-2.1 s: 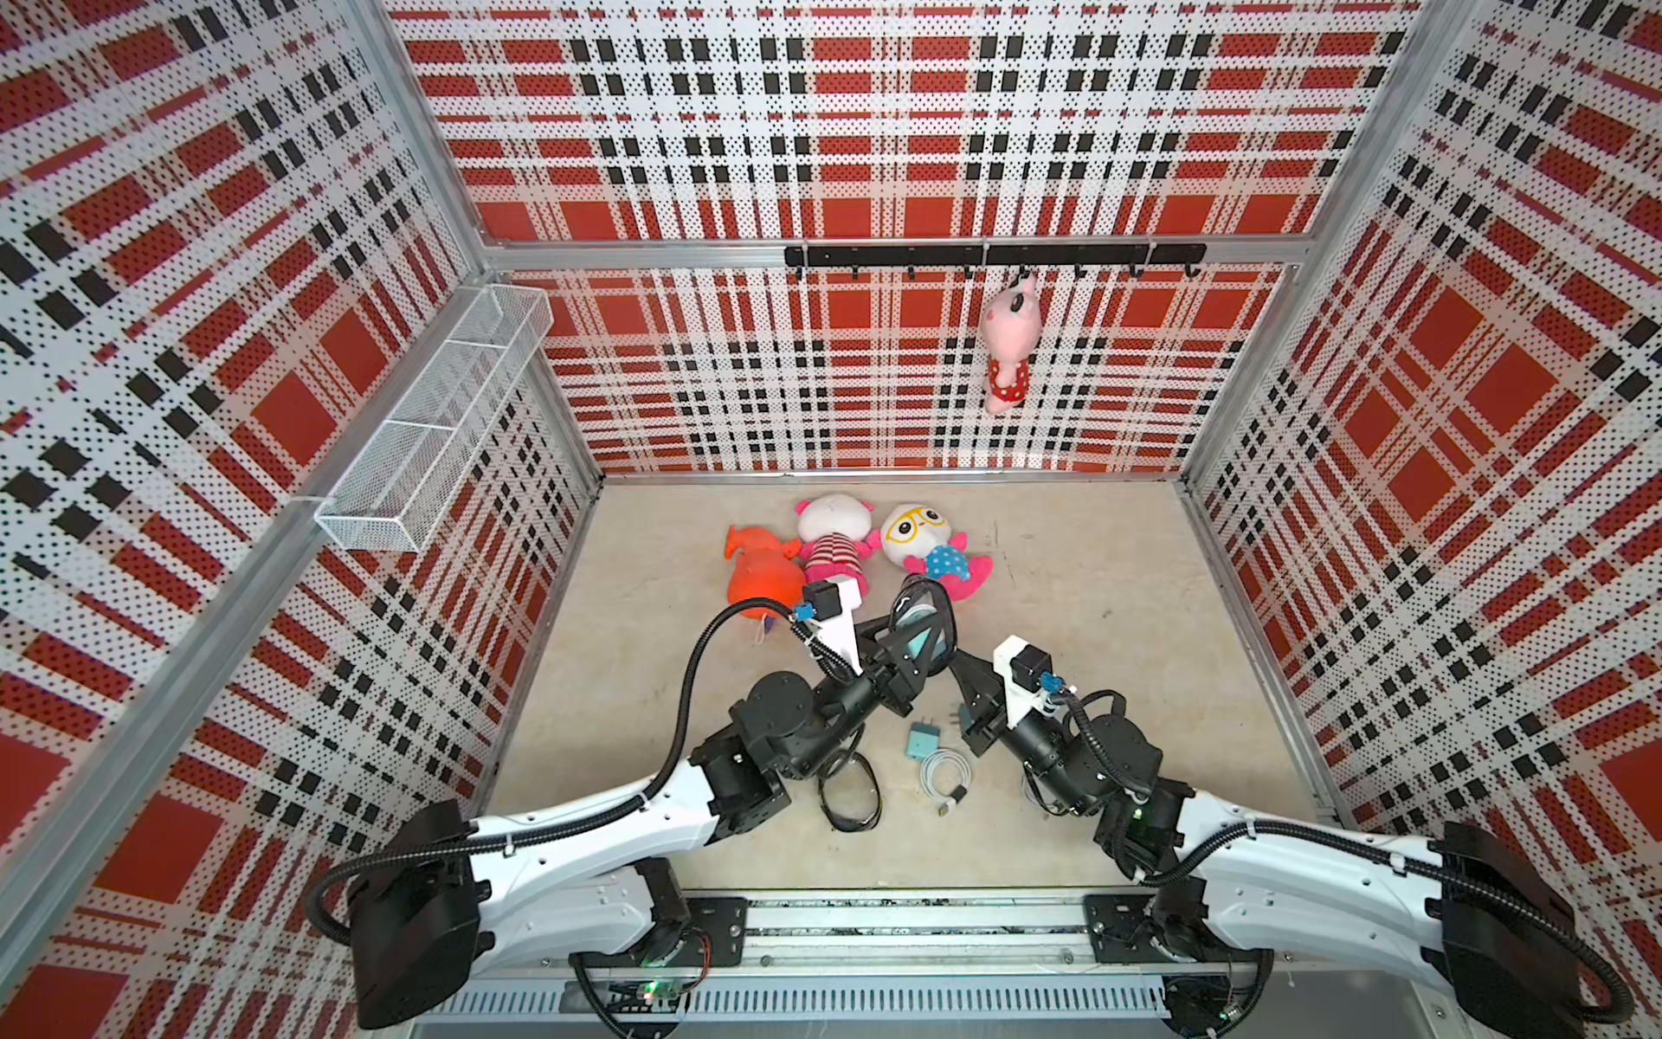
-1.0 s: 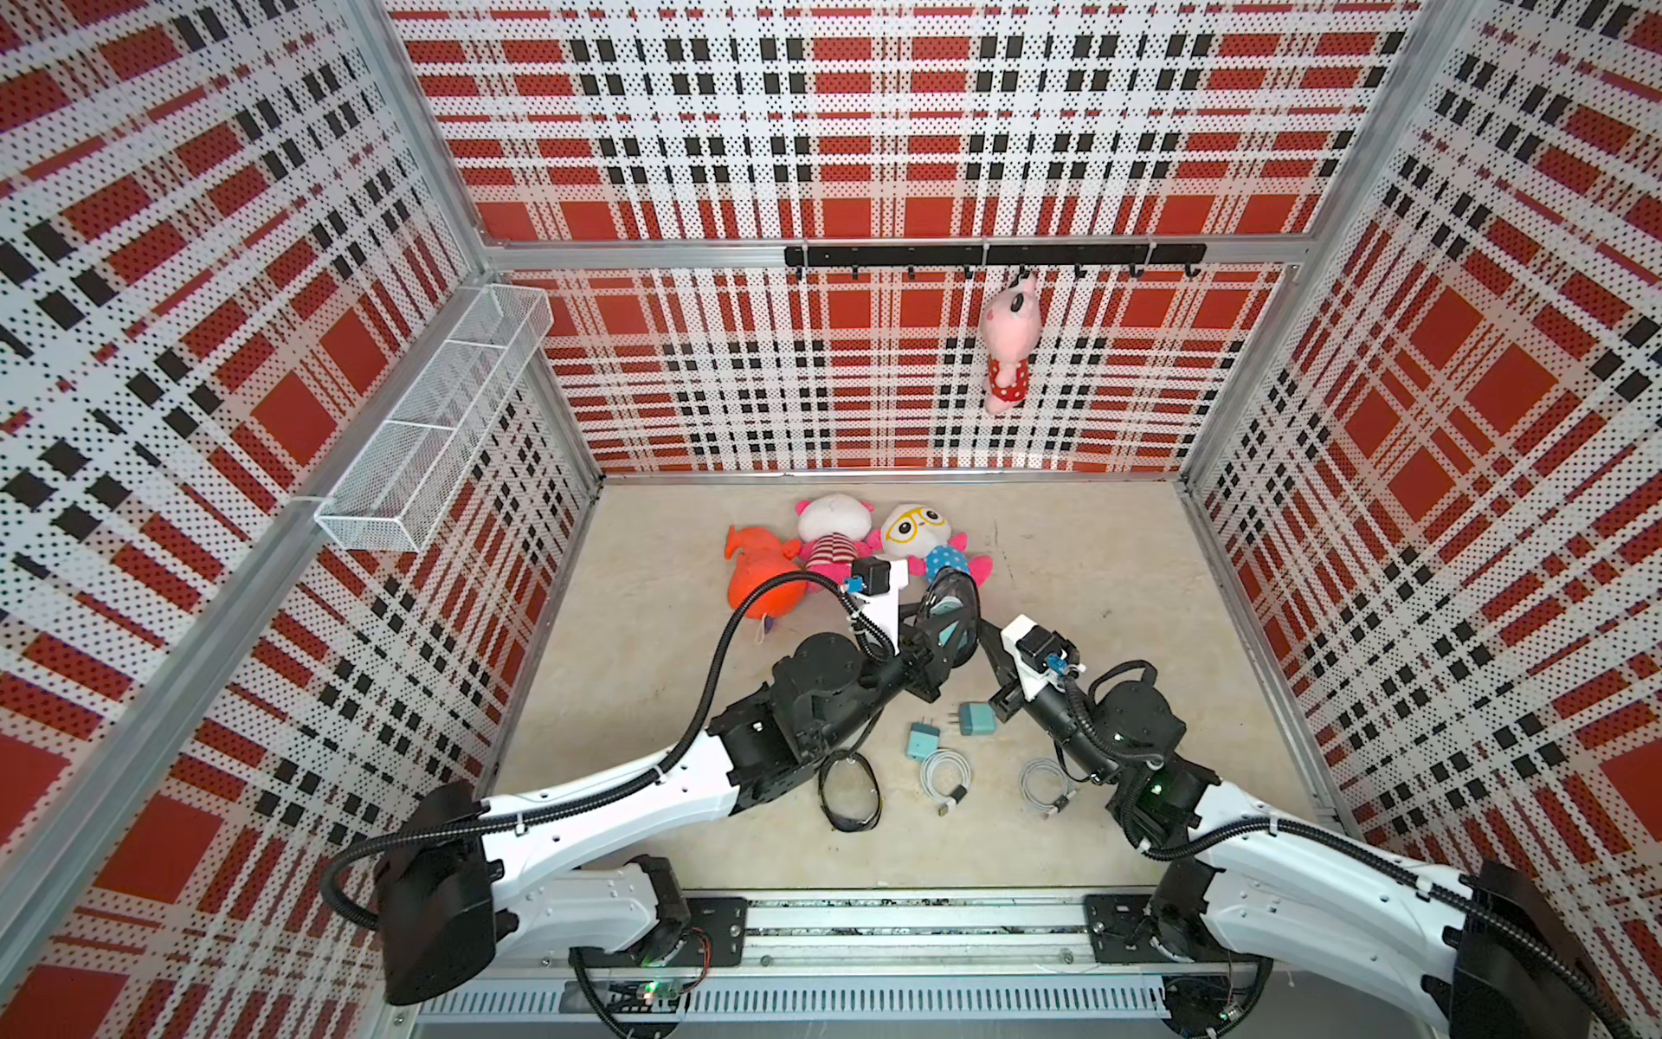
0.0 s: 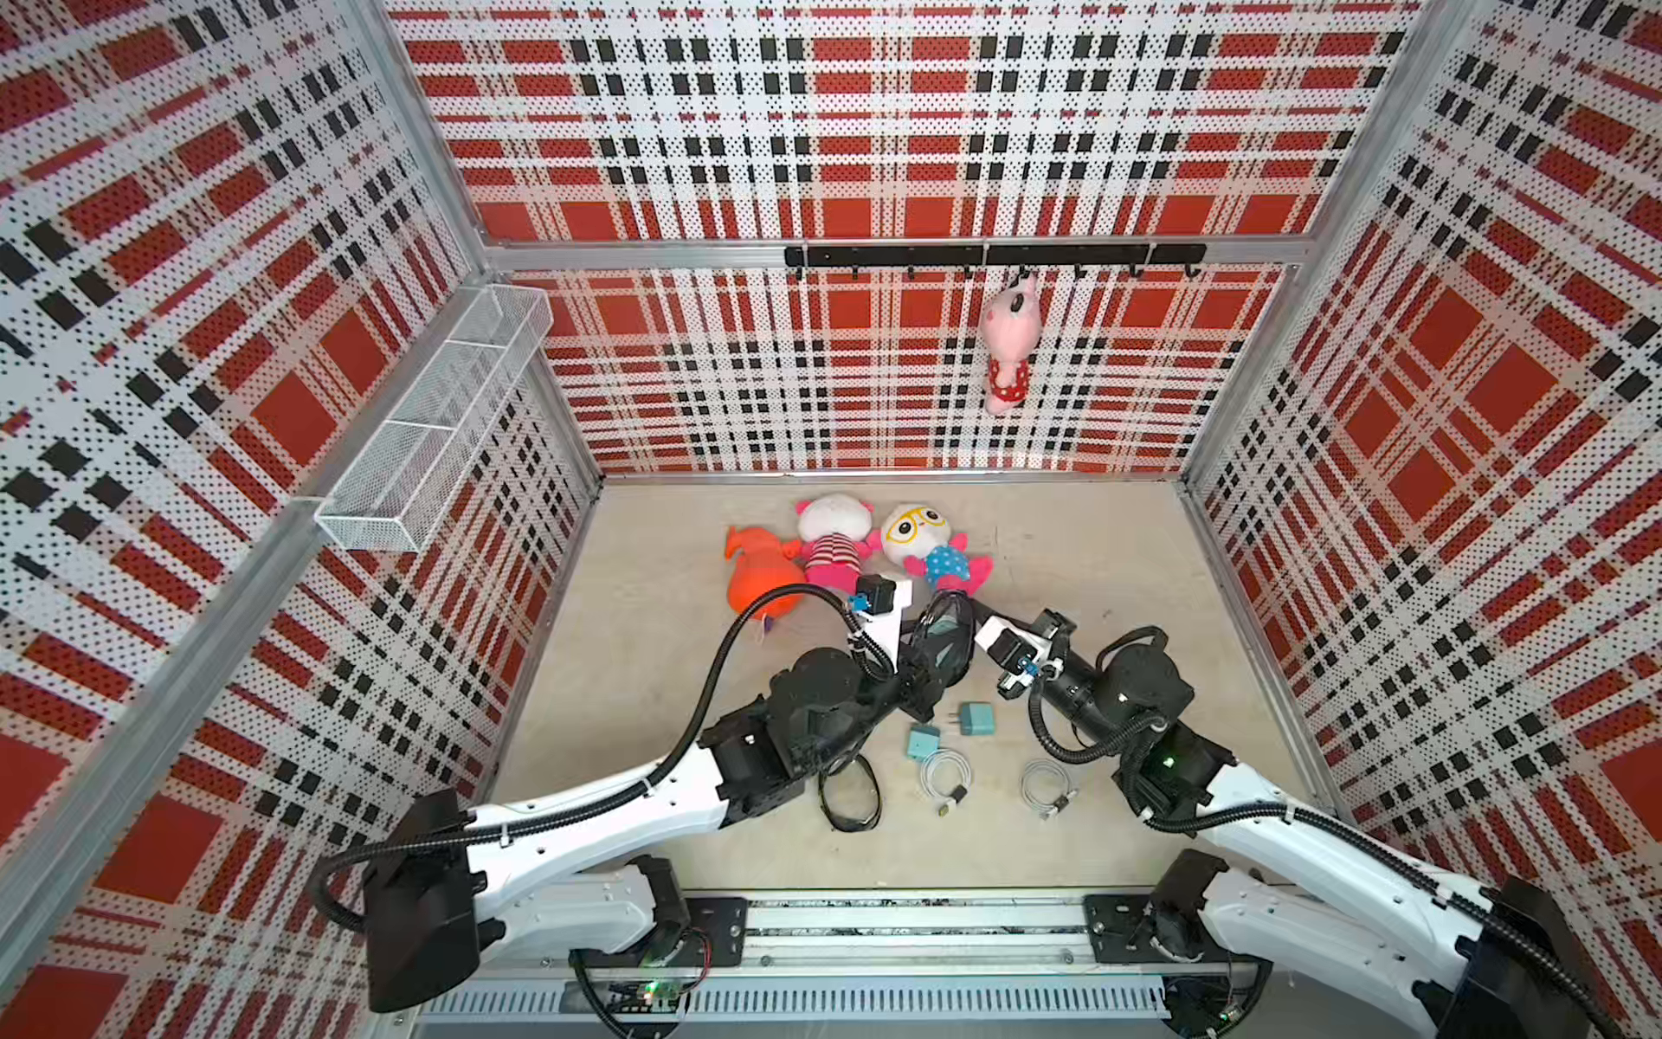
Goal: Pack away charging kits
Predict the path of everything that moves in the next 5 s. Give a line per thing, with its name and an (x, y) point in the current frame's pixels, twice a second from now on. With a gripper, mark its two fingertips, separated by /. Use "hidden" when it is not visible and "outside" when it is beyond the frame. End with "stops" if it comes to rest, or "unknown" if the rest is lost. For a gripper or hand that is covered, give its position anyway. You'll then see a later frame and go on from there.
clear pouch with black zipper: (943, 642) (945, 637) (947, 616) (960, 572) (976, 552) (968, 555) (960, 562) (952, 565) (937, 561) (916, 565) (914, 586)
robot's left gripper: (941, 626)/(963, 637) (946, 628)/(967, 640) (918, 619)/(969, 648) (870, 633)/(924, 677) (898, 610)/(962, 668) (913, 561)/(985, 614) (944, 560)/(991, 601) (935, 556)/(983, 599) (916, 549)/(937, 572) (904, 563)/(920, 583) (901, 588)/(918, 605)
robot's right gripper: (971, 601)/(973, 598) (963, 592)/(965, 590) (971, 565)/(973, 562) (994, 534)/(996, 531) (1018, 517)/(1019, 515) (995, 520)/(997, 518) (980, 530)/(981, 528) (977, 531)/(978, 529) (961, 538)/(963, 536) (953, 552)/(955, 550) (953, 555)/(955, 552)

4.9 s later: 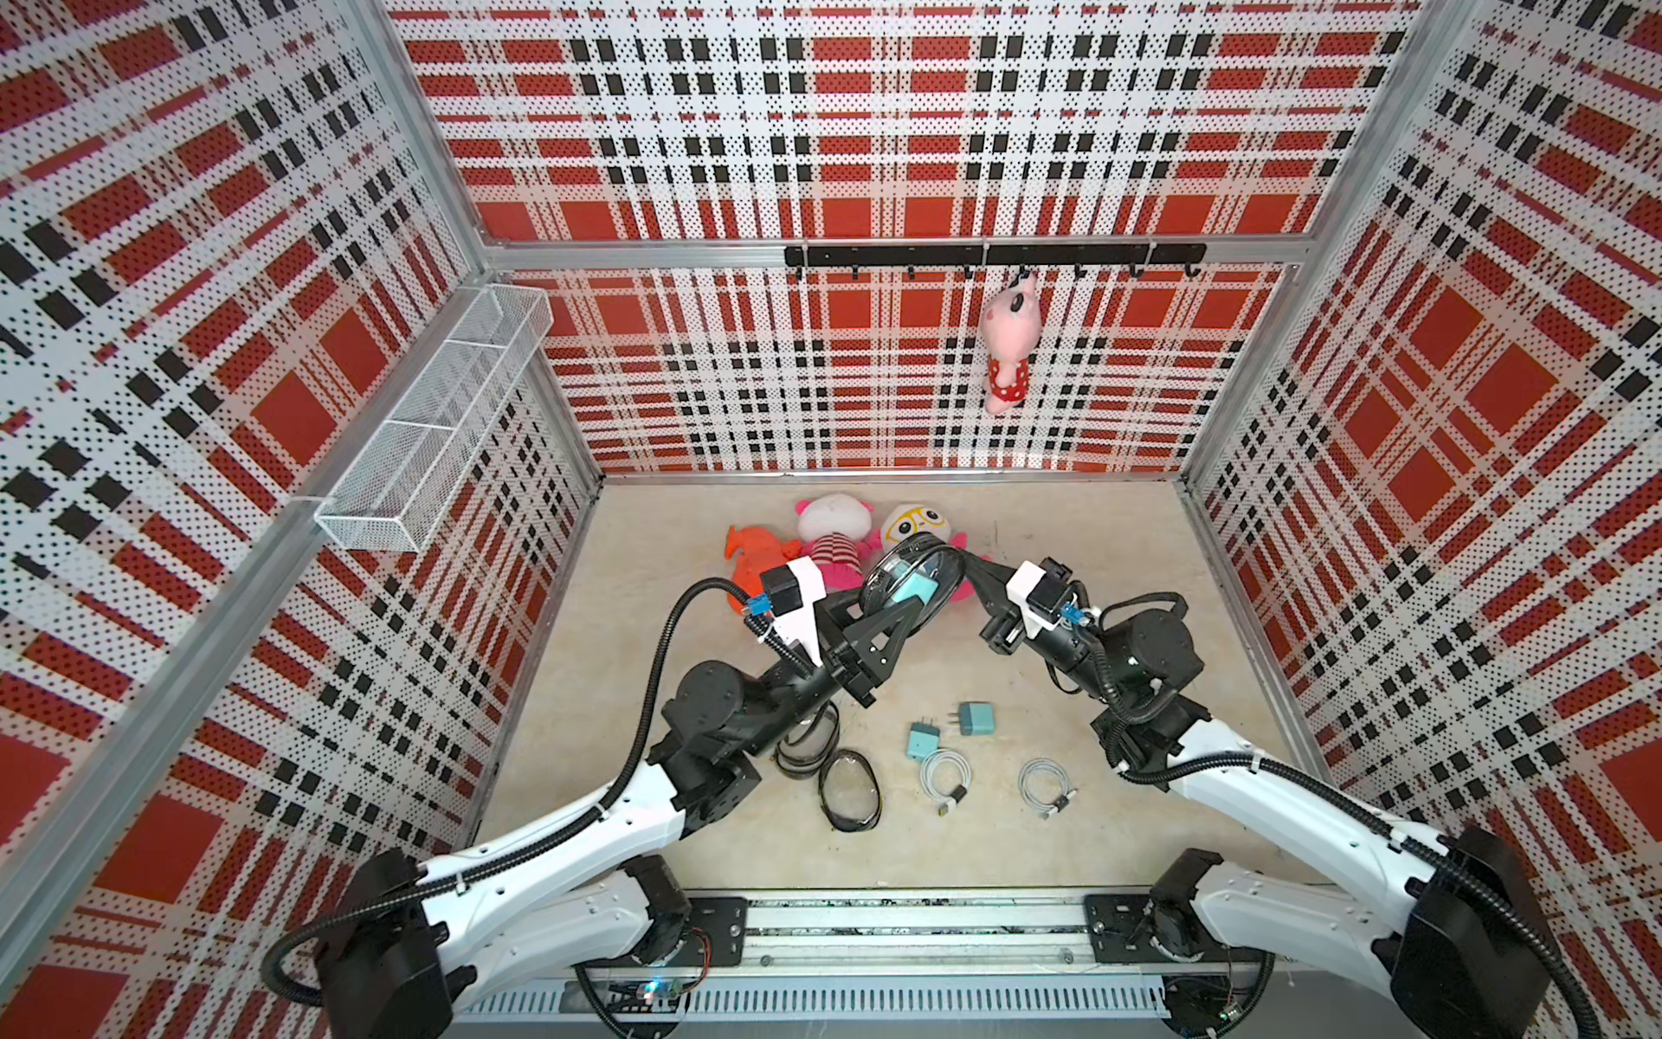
clear pouch with black zipper: (911, 582) (920, 602) (921, 620) (923, 632) (926, 640) (925, 646) (935, 647) (939, 649) (933, 647) (902, 639) (712, 616)
robot's left gripper: (904, 584)/(920, 601) (909, 601)/(927, 617) (908, 620)/(928, 634) (908, 633)/(931, 646) (922, 635)/(945, 648) (906, 647)/(927, 661) (921, 656)/(942, 671) (920, 658)/(942, 674) (912, 661)/(933, 675) (896, 646)/(918, 657) (715, 630)/(730, 621)
robot's right gripper: (955, 552)/(957, 549) (960, 561)/(962, 558) (959, 581)/(961, 578) (951, 597)/(953, 594) (955, 611)/(956, 608) (950, 611)/(951, 608) (952, 609)/(953, 606) (957, 611)/(958, 608) (947, 606)/(948, 603) (953, 623)/(969, 580) (1008, 627)/(1075, 571)

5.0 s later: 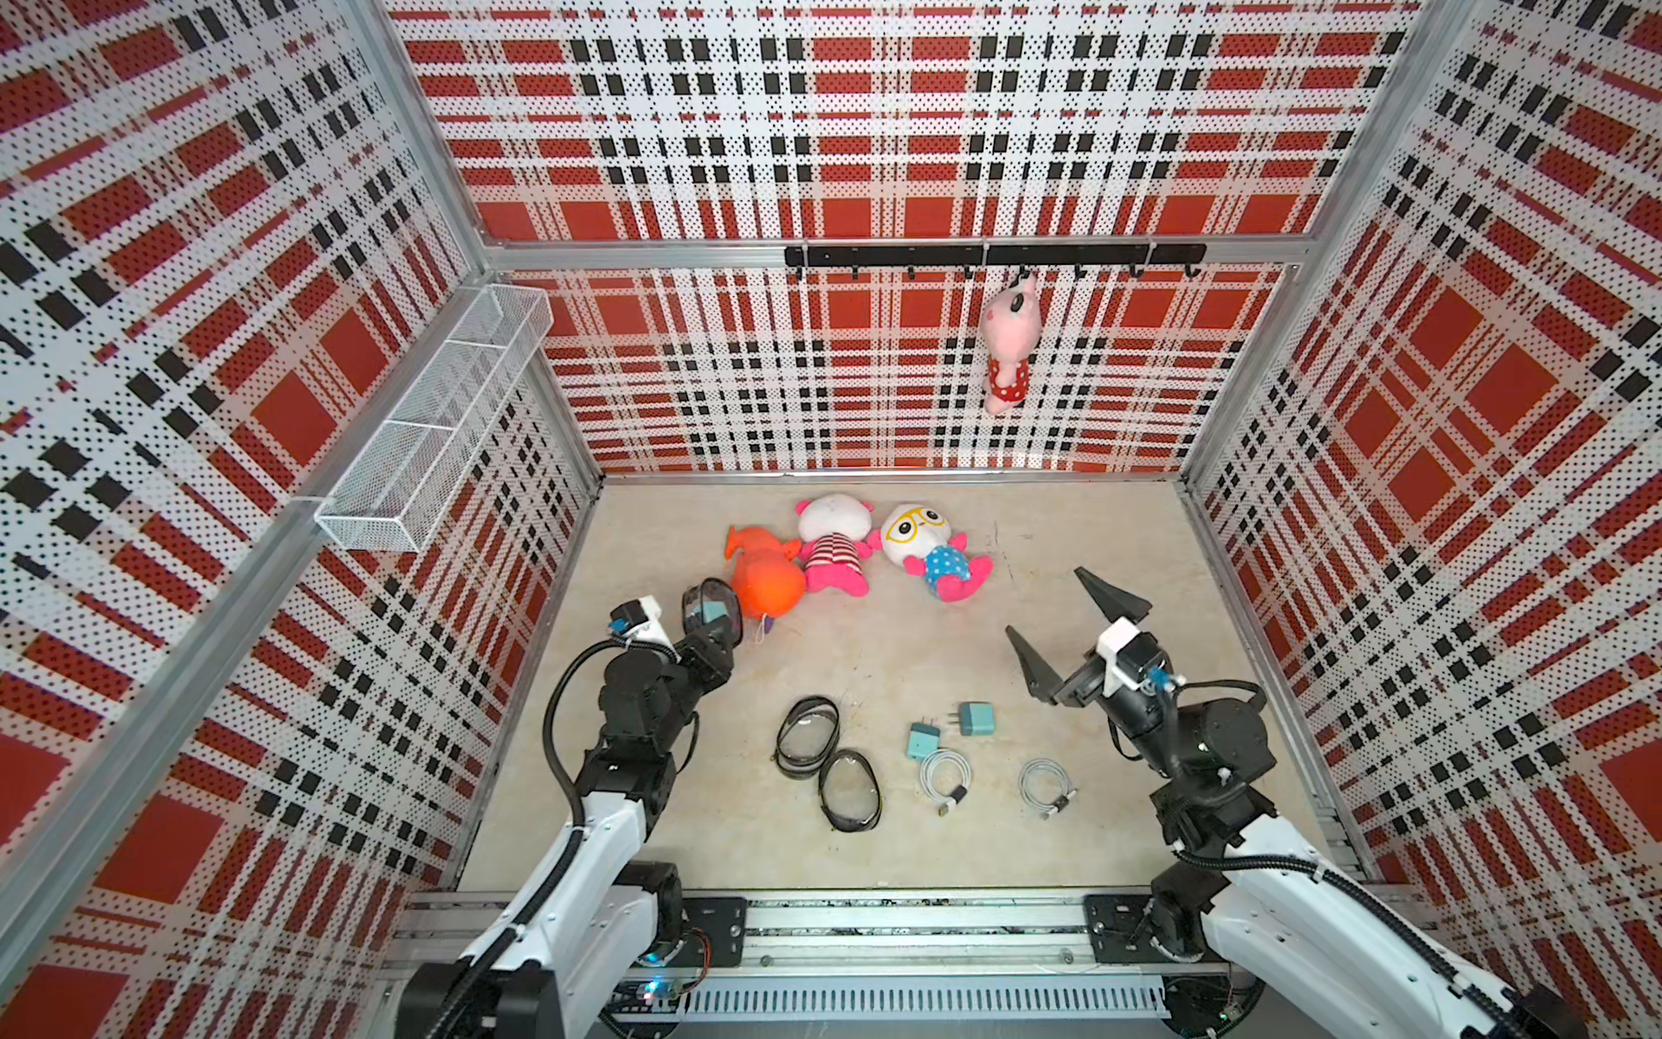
clear pouch with black zipper: (712, 616) (703, 650) stops
robot's left gripper: (715, 630)/(730, 621) (707, 666)/(716, 654) (719, 667)/(725, 654) (689, 669)/(708, 630) (618, 678)/(638, 624) (667, 640)/(704, 609) (804, 669)/(864, 666) (788, 683)/(841, 681) (803, 701)/(852, 704) (811, 717)/(844, 722) (817, 675)/(820, 675)
robot's right gripper: (1008, 627)/(1075, 571) (1033, 606)/(1094, 598) (1027, 590)/(1084, 596) (1032, 588)/(1088, 599) (1055, 587)/(1104, 609) (1016, 614)/(1069, 629) (994, 621)/(1025, 640) (1013, 625)/(1033, 643) (1023, 630)/(1053, 653) (1003, 661)/(1050, 684) (1003, 660)/(1050, 681)

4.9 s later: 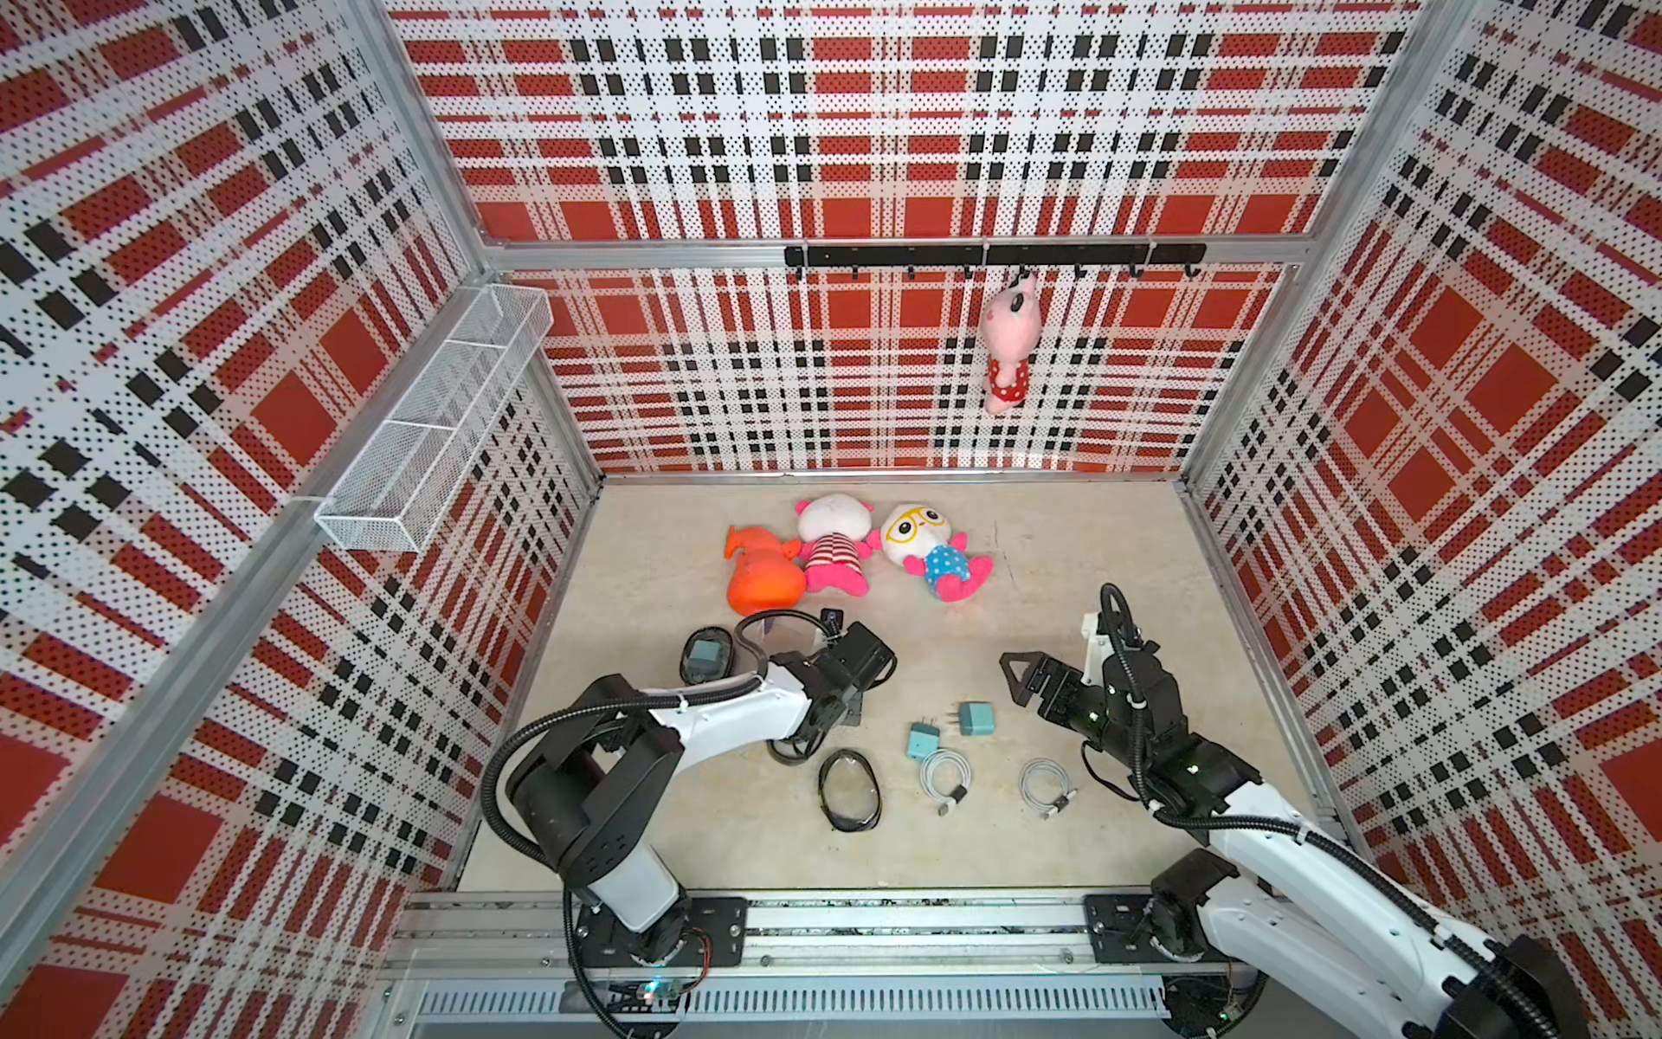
clear pouch with black zipper: (802, 725) (839, 639) (842, 638) (846, 637) (849, 636) (849, 636) (849, 636) (854, 638) (869, 641) (891, 648) (905, 656)
coiled white cable: (1047, 784) (1047, 784) (1047, 784) (1047, 784) (1046, 784) (1042, 783) (1033, 779) (1022, 756) (999, 702) (946, 651) (918, 655)
robot's left gripper: (822, 693)/(824, 693) (844, 603)/(847, 603) (867, 599)/(870, 599) (861, 602)/(864, 601) (848, 598)/(851, 598) (847, 598)/(849, 598) (847, 599)/(849, 598) (850, 599)/(852, 599) (860, 602)/(862, 602) (899, 611)/(901, 611) (911, 620)/(913, 620)
robot's right gripper: (1003, 658)/(1050, 679) (1005, 661)/(1053, 681) (1009, 694)/(1053, 710) (1051, 755)/(1092, 779) (1034, 775)/(1077, 799) (1042, 779)/(1071, 792) (1036, 780)/(1062, 790) (1035, 774)/(1042, 777) (1026, 687)/(1033, 689) (954, 638)/(960, 639) (936, 637)/(942, 638)

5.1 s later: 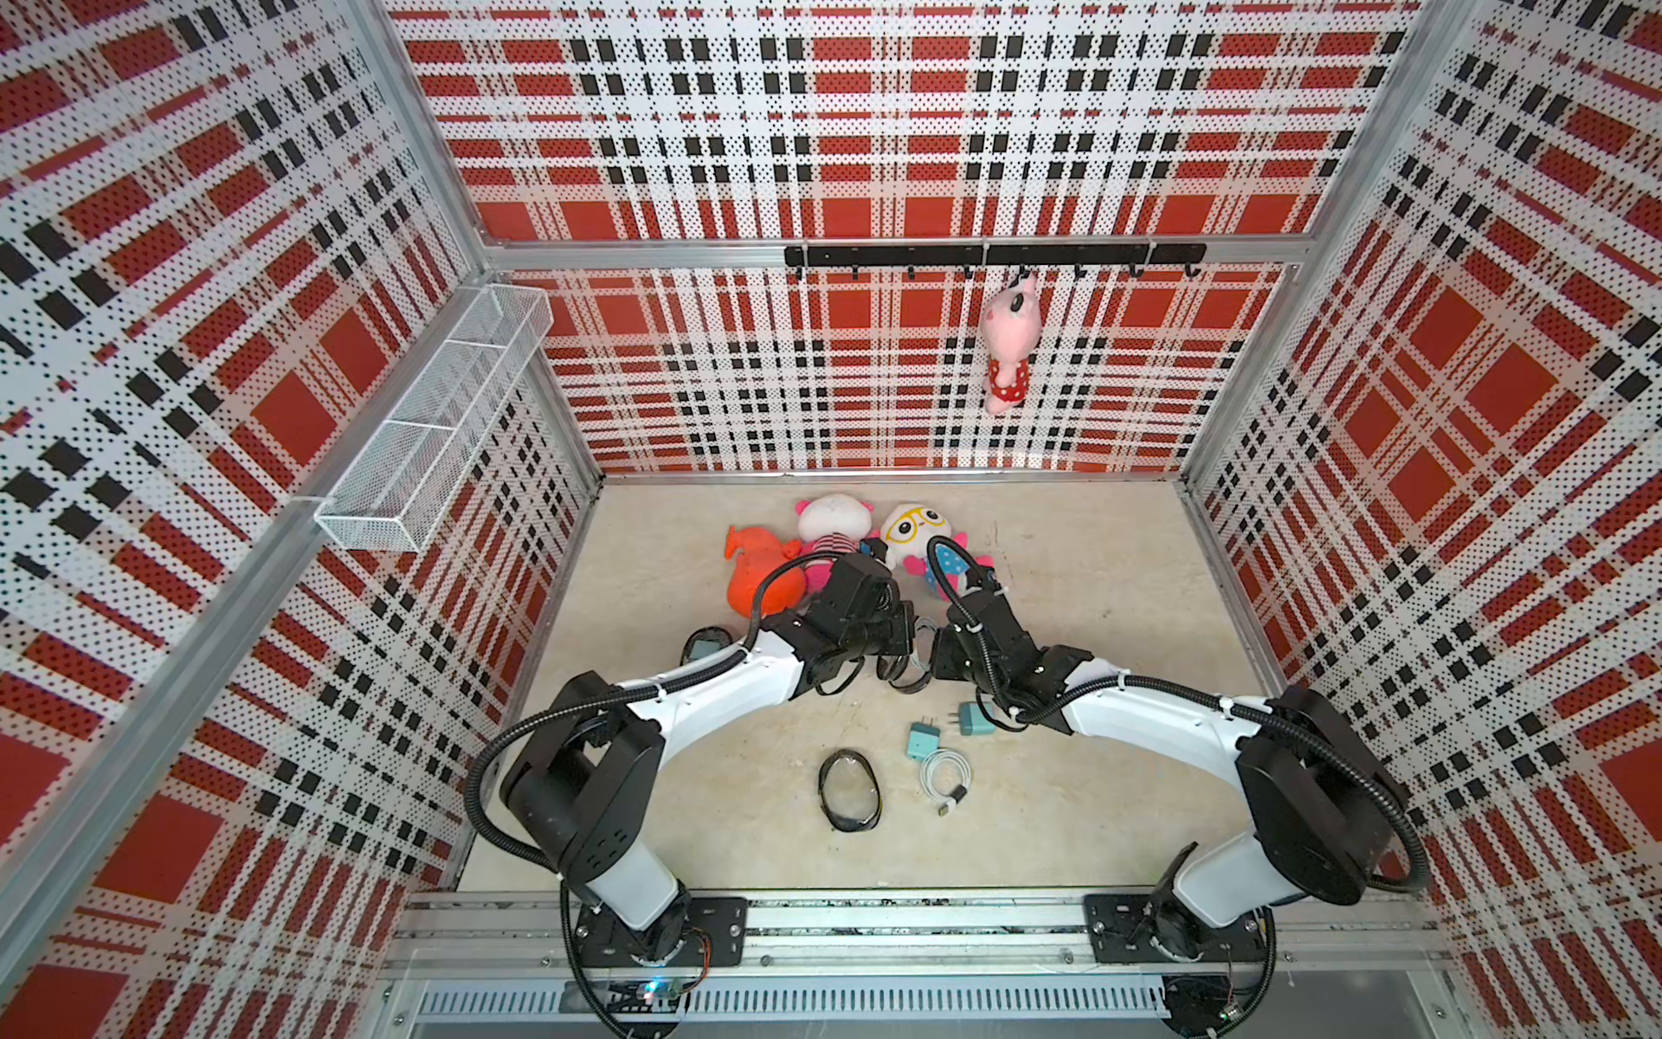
robot's left gripper: (912, 623)/(914, 623) (907, 615)/(909, 615) (922, 614)/(924, 614) (918, 617)/(920, 616) (901, 610)/(902, 610) (889, 609)/(891, 608) (884, 608)/(886, 608) stops
robot's right gripper: (937, 638)/(943, 639) (932, 638)/(938, 639) (925, 635)/(931, 635) (925, 632)/(942, 635) (922, 629)/(966, 637) (948, 681)/(999, 690) (957, 721)/(993, 723) (954, 735)/(988, 737) (947, 741)/(968, 743) (938, 706)/(966, 711) (944, 680)/(996, 687)

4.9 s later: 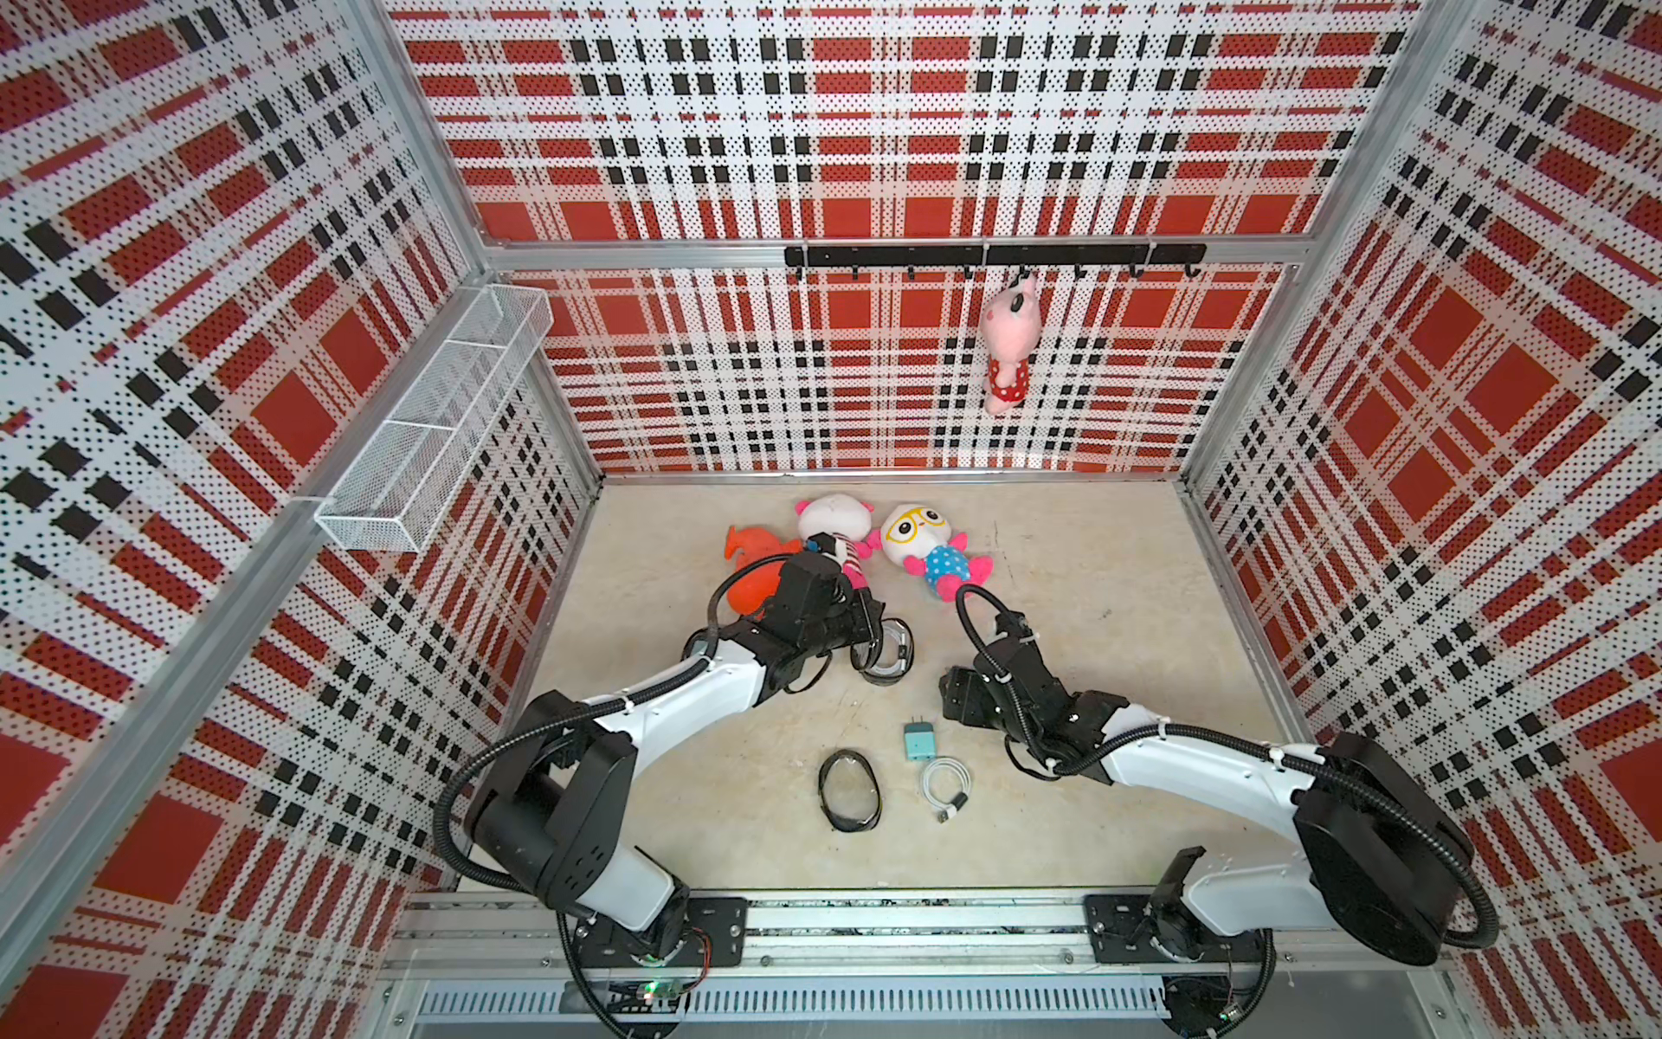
clear pouch with black zipper: (883, 649) (880, 647) (878, 647) (896, 652) (922, 646) (933, 658) (944, 665) stops
coiled white cable: (886, 652) (883, 649) (880, 649) (899, 655) (924, 649) (934, 660) (944, 668) stops
robot's left gripper: (876, 608)/(878, 608) (873, 607)/(875, 606) (871, 606)/(873, 605) (871, 614)/(873, 614) (902, 605)/(904, 605) (914, 606)/(916, 605) (944, 619)/(946, 618) stops
robot's right gripper: (942, 682)/(990, 690) (937, 677)/(986, 678) (940, 686)/(968, 686) (952, 681)/(979, 684) (949, 651)/(975, 656) (931, 655)/(956, 659) (942, 645)/(966, 651) (935, 662)/(959, 669) stops

